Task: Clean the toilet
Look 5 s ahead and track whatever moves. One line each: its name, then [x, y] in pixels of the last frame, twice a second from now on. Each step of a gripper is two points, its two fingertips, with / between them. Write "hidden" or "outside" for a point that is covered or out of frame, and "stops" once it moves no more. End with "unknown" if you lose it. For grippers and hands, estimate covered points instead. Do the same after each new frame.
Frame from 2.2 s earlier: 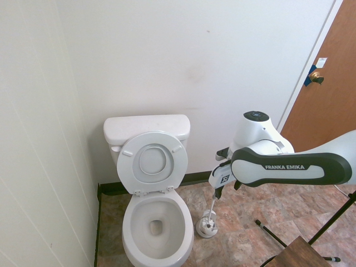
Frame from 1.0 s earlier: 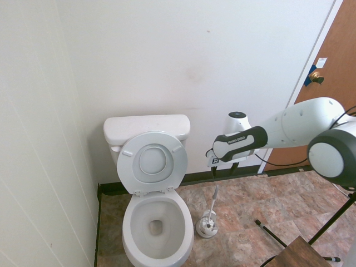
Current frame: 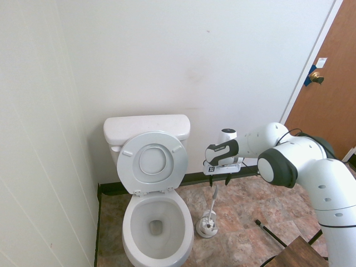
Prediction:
white toilet brush: [211, 210] [211, 210] [211, 210] [211, 210] [211, 210] [210, 209] [212, 207] [219, 199] [222, 189] [206, 189] [183, 193]
robot gripper: [211, 186]/[226, 185] [210, 193]/[225, 192] [209, 194]/[222, 193] [209, 194]/[220, 193] [211, 193]/[217, 193] [212, 193]/[216, 193] [214, 191]/[219, 190] [221, 181]/[226, 180] [225, 171]/[231, 169] [209, 172]/[214, 170] [185, 176]/[191, 174]

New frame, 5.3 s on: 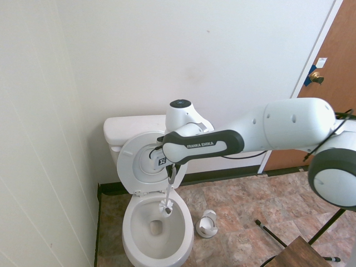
white toilet brush: [167, 195] [160, 206] [153, 205] [146, 209] [148, 217] [157, 223] [162, 214] [168, 206] [155, 205] [151, 206] [161, 195]
robot gripper: [170, 179]/[175, 176] [160, 192]/[165, 190] [151, 195]/[155, 192] [143, 201]/[147, 199] [145, 210]/[149, 207] [156, 215]/[160, 213] [163, 204]/[167, 202] [169, 192]/[174, 191] [155, 191]/[160, 190] [150, 192]/[155, 190] [162, 179]/[167, 177]

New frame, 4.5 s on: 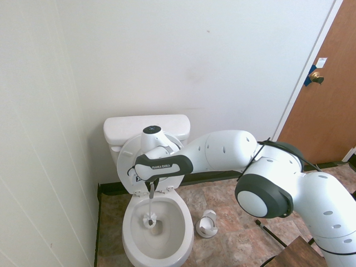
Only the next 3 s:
white toilet brush: [150, 206] [161, 195] [182, 186] [203, 177] [214, 179] [215, 190] [216, 202]
robot gripper: [150, 192]/[155, 191] [161, 180]/[167, 178] [184, 170]/[190, 168] [208, 159]/[214, 158] [219, 161]/[225, 160] [219, 173]/[225, 172] [219, 184]/[225, 184]

